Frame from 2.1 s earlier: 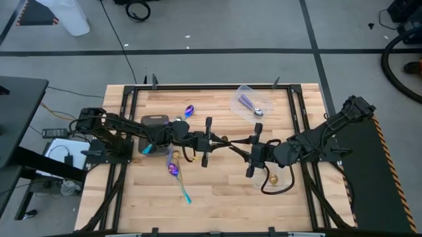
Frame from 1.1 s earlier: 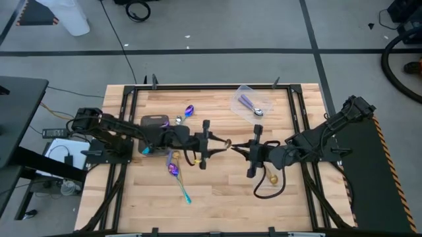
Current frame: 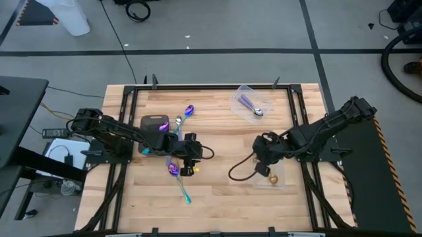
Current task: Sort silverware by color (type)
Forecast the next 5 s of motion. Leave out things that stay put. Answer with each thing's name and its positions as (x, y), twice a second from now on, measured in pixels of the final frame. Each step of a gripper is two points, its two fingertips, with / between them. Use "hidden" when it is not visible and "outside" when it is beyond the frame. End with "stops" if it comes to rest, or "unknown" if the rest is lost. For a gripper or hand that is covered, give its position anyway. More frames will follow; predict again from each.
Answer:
iridescent spoon: (179, 182) (179, 182) (179, 182) (179, 182) (179, 182) (179, 182) (180, 183) (180, 183) (181, 181) (181, 179) (183, 161)
robot's left gripper: (201, 155)/(200, 161) (201, 155)/(200, 161) (201, 155)/(200, 161) (199, 160)/(198, 166) (189, 177)/(186, 183) (180, 180)/(177, 186) (180, 181)/(177, 187) (176, 185)/(176, 185) (178, 186)/(178, 186) (181, 178)/(180, 179) (184, 161)/(184, 162)
robot's right gripper: (256, 158)/(257, 157) (268, 165)/(268, 164) (265, 162)/(266, 161) (261, 162)/(264, 158) (257, 161)/(260, 156) (254, 158)/(256, 153) (253, 158)/(256, 153) (250, 159)/(252, 154) (250, 159)/(252, 154) (246, 162)/(248, 157) (241, 150)/(242, 144)

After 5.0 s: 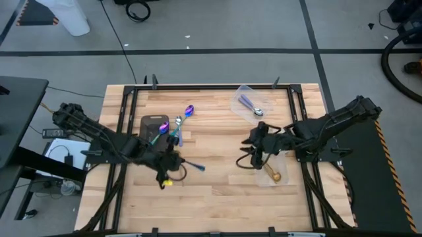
iridescent spoon: (183, 161) (185, 142) (177, 136) (168, 131) (162, 131) (157, 133) (154, 135) (153, 137) stops
robot's left gripper: (184, 161)/(184, 162) (186, 143)/(186, 144) (174, 133)/(174, 134) (169, 130)/(170, 130) (160, 127)/(161, 128) (155, 131)/(156, 131) (154, 134)/(155, 135) (153, 138)/(154, 138) (151, 137)/(155, 140) (152, 137)/(157, 141) (158, 133)/(162, 137)
robot's right gripper: (241, 150)/(242, 144) (246, 129)/(248, 123) stops

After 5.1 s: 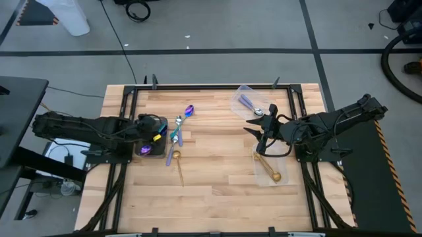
robot's left gripper: (159, 133)/(164, 137) (172, 136)/(176, 141) (177, 140)/(181, 145) (185, 141)/(188, 146) (182, 157)/(184, 162) (182, 163)/(180, 169) (182, 164)/(178, 169) (180, 162)/(177, 167) (179, 166)/(178, 167) (181, 165)/(178, 169) (178, 168)/(178, 168)

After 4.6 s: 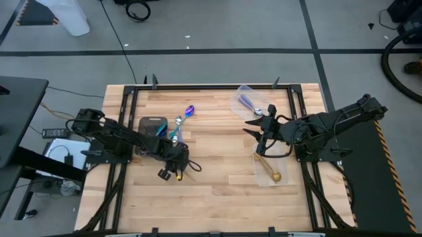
gold spoon: (183, 169) (183, 169) (189, 165) (204, 158) (219, 150) (229, 145) (230, 142) (230, 138) (230, 138) (232, 137) (239, 135)
robot's left gripper: (181, 165)/(178, 169) (179, 167)/(179, 168) (195, 162)/(195, 163) (217, 154)/(217, 154) (226, 147)/(227, 147) (228, 144)/(228, 145) (230, 143)/(230, 144) (231, 137)/(231, 137) (231, 137)/(231, 138) (231, 137)/(231, 138) (230, 136)/(231, 142)
robot's right gripper: (243, 129)/(245, 123) (243, 129)/(245, 123) (243, 129)/(245, 123) (240, 134)/(241, 127) (239, 142)/(239, 134) (240, 145)/(240, 137) (239, 146)/(239, 138) (230, 141)/(231, 134) (226, 139)/(227, 132) (227, 138)/(227, 137) (233, 136)/(234, 134)

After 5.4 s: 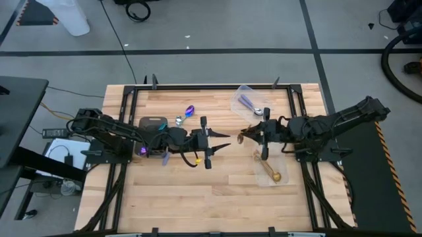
gold spoon: (244, 134) (251, 146) (263, 157) (266, 163) (269, 167) stops
robot's left gripper: (230, 136)/(231, 143) (222, 143)/(222, 149) (221, 149)/(220, 156) (221, 150)/(220, 156) (219, 150)/(218, 157) (203, 139)/(203, 145) (197, 121)/(199, 126) (184, 116)/(187, 120) (182, 114)/(185, 118) (183, 117)/(185, 120) (184, 120)/(185, 121)
robot's right gripper: (241, 133)/(241, 132) (247, 149)/(247, 148) (261, 159)/(261, 158) (270, 165)/(272, 164) (267, 165)/(270, 163) (256, 149)/(258, 145) (250, 117)/(253, 113) (250, 114)/(252, 109) (248, 115)/(250, 111) stops

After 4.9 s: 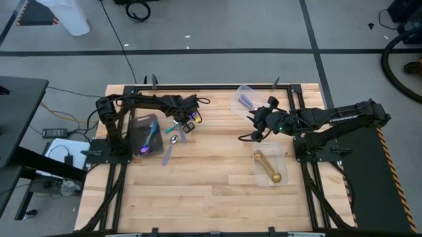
iridescent spoon: (181, 122) (191, 121) (207, 122) (228, 126) (233, 133) (231, 134) (224, 135) (216, 138) (190, 133) (169, 130) (156, 130)
robot's left gripper: (184, 120)/(184, 121) (190, 120)/(191, 121) (217, 115)/(217, 116) (231, 122)/(231, 124) (233, 133)/(233, 134) (233, 133)/(233, 134) (231, 134)/(231, 134) (216, 137)/(216, 137) (190, 135)/(190, 135) (167, 130)/(167, 130) (155, 129)/(155, 129)
robot's right gripper: (247, 116)/(249, 112) (247, 118)/(248, 114) (243, 118)/(245, 113) (232, 127)/(233, 121) (225, 132)/(226, 126) (225, 132)/(225, 130) (227, 140)/(229, 125) (238, 139)/(240, 125) (242, 139)/(244, 127) stops

